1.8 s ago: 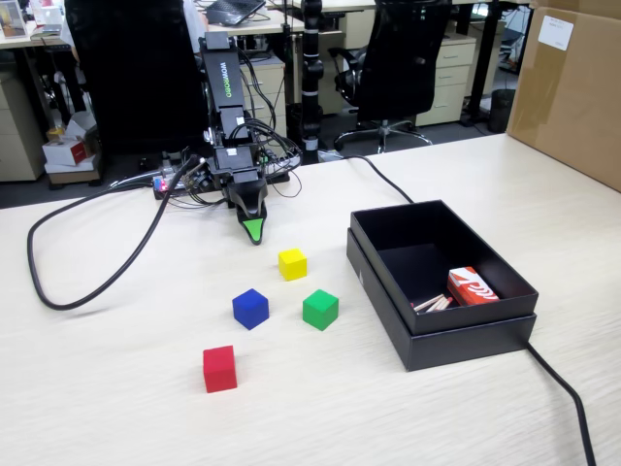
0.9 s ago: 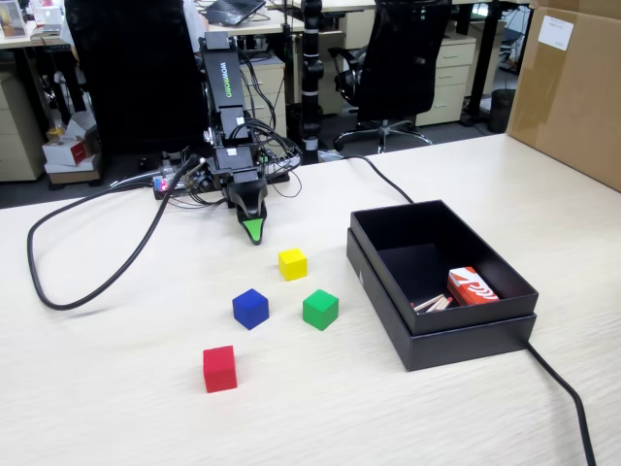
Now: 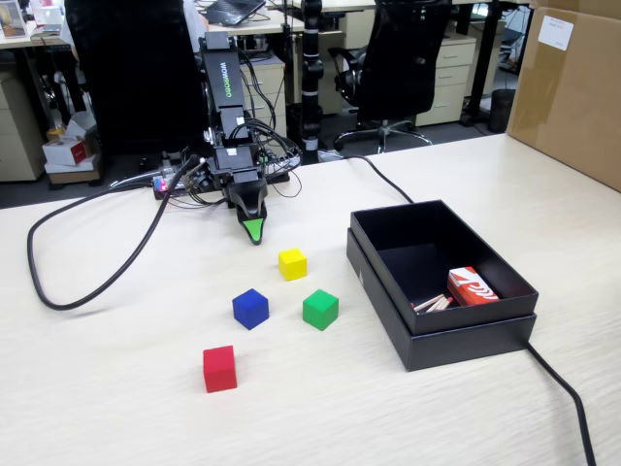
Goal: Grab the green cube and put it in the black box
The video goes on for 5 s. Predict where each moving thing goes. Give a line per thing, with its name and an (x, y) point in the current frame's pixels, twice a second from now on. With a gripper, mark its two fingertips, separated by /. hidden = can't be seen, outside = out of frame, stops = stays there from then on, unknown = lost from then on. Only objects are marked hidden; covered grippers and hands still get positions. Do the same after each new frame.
green cube: (320, 310) (320, 310) (320, 310) (320, 310) (320, 310) (320, 310) (320, 310) (320, 310) (314, 299) (316, 288) (351, 269)
black robot gripper: (257, 244)/(256, 240) (257, 244)/(256, 240) (257, 244)/(256, 240) (254, 233)/(258, 218) (267, 208)/(283, 183) (292, 235)/(324, 222) (300, 281)/(339, 285) (306, 302)/(344, 312) (301, 298)/(332, 308) (304, 290)/(328, 302) (338, 270)/(365, 281)

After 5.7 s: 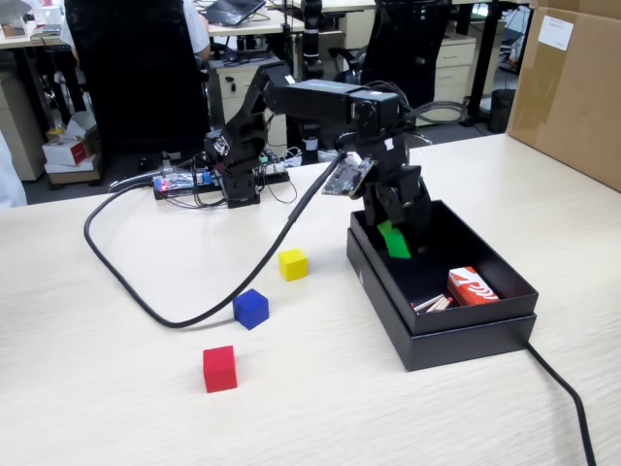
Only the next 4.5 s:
green cube: (400, 243) (399, 250) (398, 257) (398, 264) stops
black robot gripper: (386, 241)/(415, 251) (387, 245)/(421, 251) (387, 249)/(428, 251) (387, 252)/(434, 250) (357, 188)/(396, 166) (317, 209)/(342, 193) (277, 229)/(288, 220) (246, 246)/(246, 242) stops

